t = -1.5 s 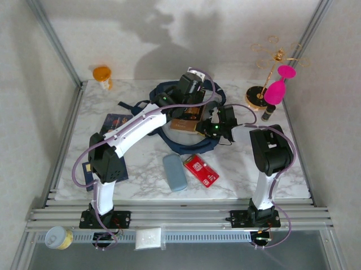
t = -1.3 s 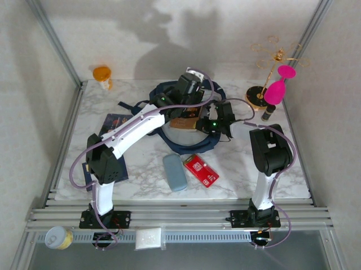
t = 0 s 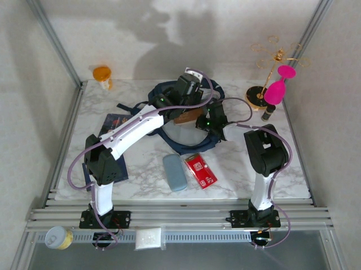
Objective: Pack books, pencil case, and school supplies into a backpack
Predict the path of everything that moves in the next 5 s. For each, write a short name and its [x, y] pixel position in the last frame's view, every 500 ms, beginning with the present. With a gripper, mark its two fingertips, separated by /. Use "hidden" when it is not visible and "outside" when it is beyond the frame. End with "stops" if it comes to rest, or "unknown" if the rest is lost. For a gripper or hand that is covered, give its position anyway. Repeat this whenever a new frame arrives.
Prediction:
dark book with portrait cover: [114, 133] [114, 133] [114, 133] [114, 133] [114, 133] [114, 133] [117, 133] [123, 132] stops
left gripper: [200, 93]/[202, 94] [184, 103]/[187, 113] [168, 113]/[173, 131] [107, 145]/[105, 153] [93, 147]/[90, 155] [102, 131]/[99, 138] [111, 133]/[108, 139] [120, 139]/[117, 145] stops
right gripper: [197, 120]/[197, 125] [198, 122]/[198, 128] [198, 124]/[199, 131] [158, 147]/[159, 152] [145, 147]/[146, 152] [138, 141]/[139, 146] [131, 136]/[133, 143] [128, 134]/[130, 141] [127, 133]/[129, 139] [126, 132]/[127, 136] [128, 133]/[130, 138]

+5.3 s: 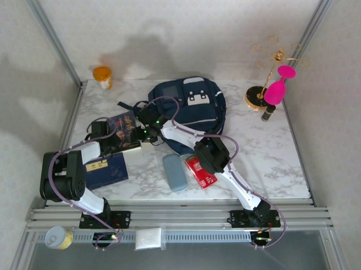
dark book with portrait cover: [122, 132] [122, 133] [122, 133] [122, 133] [122, 133] [122, 131] [139, 119] [152, 113] [151, 103] [152, 100] [165, 100]
left gripper: [120, 140]/[117, 147] [120, 141]/[117, 147] [120, 141]/[117, 148] [120, 142]/[116, 149] [118, 140]/[115, 147] [110, 131]/[109, 139] [120, 114]/[113, 132] [137, 105]/[126, 128] [145, 102]/[140, 117] [146, 103]/[144, 107] [157, 102]/[156, 106]
right gripper: [130, 134]/[133, 142] [127, 133]/[129, 138] [128, 134]/[130, 141] [129, 135]/[130, 140] [128, 133]/[129, 136] [125, 130]/[126, 133] [141, 113]/[142, 115] [155, 104]/[156, 106] [160, 105]/[160, 108] [170, 110]/[174, 117] [174, 108]/[176, 113]

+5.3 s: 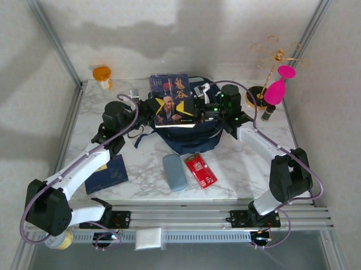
dark book with portrait cover: [172, 101] [182, 101] [199, 105] [235, 119] [246, 125] [244, 126] [235, 128] [208, 126] [191, 118] [188, 114] [185, 108]
left gripper: [164, 102]/[163, 105] [168, 103]/[167, 113] [179, 112]/[178, 124] [205, 136]/[199, 144] [209, 142]/[203, 147] [206, 140]/[204, 142] [205, 123]/[203, 124] [204, 109]/[204, 111] [203, 104]/[204, 105] stops
right gripper: [177, 107]/[177, 110] [188, 109]/[189, 112] [206, 114]/[206, 116] [236, 126]/[236, 129] [246, 133]/[246, 135] [245, 134]/[245, 136] [237, 135]/[238, 137] [213, 131]/[213, 134] [196, 122]/[201, 127] [194, 124]/[198, 129] [194, 121]/[194, 124]

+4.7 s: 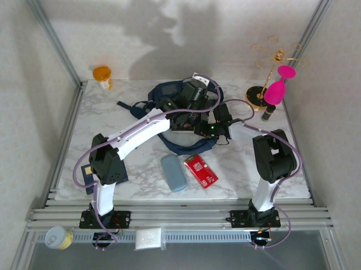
dark book with portrait cover: [187, 114] [183, 105] [183, 105] hidden hidden hidden hidden hidden hidden hidden hidden
blue book with yellow label: [105, 174] [105, 174] [105, 174] [105, 174] [105, 174] [105, 174] [115, 169] [125, 166] stops
left gripper: [202, 102]/[204, 103] [202, 101]/[204, 103] [202, 102]/[204, 103] [166, 121]/[167, 124] [130, 141]/[130, 145] [95, 161]/[93, 166] [112, 148]/[109, 154] [132, 125]/[130, 130] [122, 157]/[120, 161] [130, 162]/[127, 167] [130, 162]/[128, 167]
right gripper: [194, 128]/[195, 132] [193, 116]/[194, 119] [199, 120]/[199, 124] [182, 130]/[183, 134] [166, 139]/[168, 144] [150, 148]/[152, 154] [153, 145]/[155, 150] [150, 143]/[151, 149] [135, 150]/[137, 157] [133, 156]/[135, 162] [133, 156]/[135, 161]

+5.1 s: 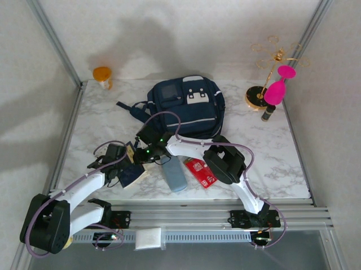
blue book with yellow label: [127, 165] [127, 164] [128, 151] [134, 126] [153, 117] [154, 114] [165, 112] [177, 110] [226, 110] [243, 115] [234, 120]
left gripper: [130, 162]/[128, 167] [130, 162]/[128, 166] [126, 147]/[125, 154] [124, 122]/[122, 132] [143, 117]/[138, 127] [152, 115]/[147, 125] [161, 113]/[159, 117] [170, 110]/[167, 119] [197, 125]/[193, 135] [210, 137]/[203, 144] [204, 121]/[201, 125]
right gripper: [133, 156]/[135, 160] [135, 156]/[136, 159] [136, 144]/[137, 147] [142, 123]/[142, 125] [162, 114]/[162, 116] [167, 114]/[170, 118] [175, 116]/[185, 125] [188, 116]/[190, 119] [231, 117]/[231, 119] [245, 122]/[245, 124] [237, 127]/[238, 129]

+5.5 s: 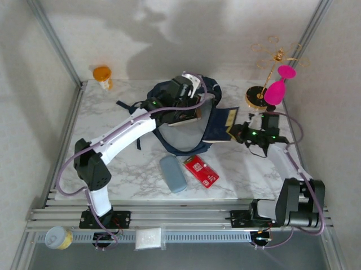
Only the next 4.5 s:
navy backpack: [184, 115] [184, 117] [183, 119] [183, 119] [184, 119] [186, 119] [186, 119] [176, 119] [167, 120] [161, 120]
blue book with yellow label: [221, 125] [199, 119] [182, 114] [182, 113] [179, 112] hidden hidden hidden hidden hidden
left gripper: [196, 99]/[197, 101] [198, 97]/[200, 98] [200, 94]/[201, 96] [200, 94]/[201, 96] [201, 98]/[203, 100] [174, 105]/[173, 113] [156, 115]/[155, 120] [151, 126]/[150, 131] [146, 137]/[146, 141] [143, 144]/[143, 147]
right gripper: [227, 131]/[227, 133] [209, 124]/[213, 131] [193, 120]/[199, 129] [186, 130]/[187, 134] [206, 132]/[207, 136] [210, 134]/[210, 140] [205, 137]/[205, 142] [201, 124]/[201, 129] [197, 111]/[197, 115] [195, 103]/[195, 107]

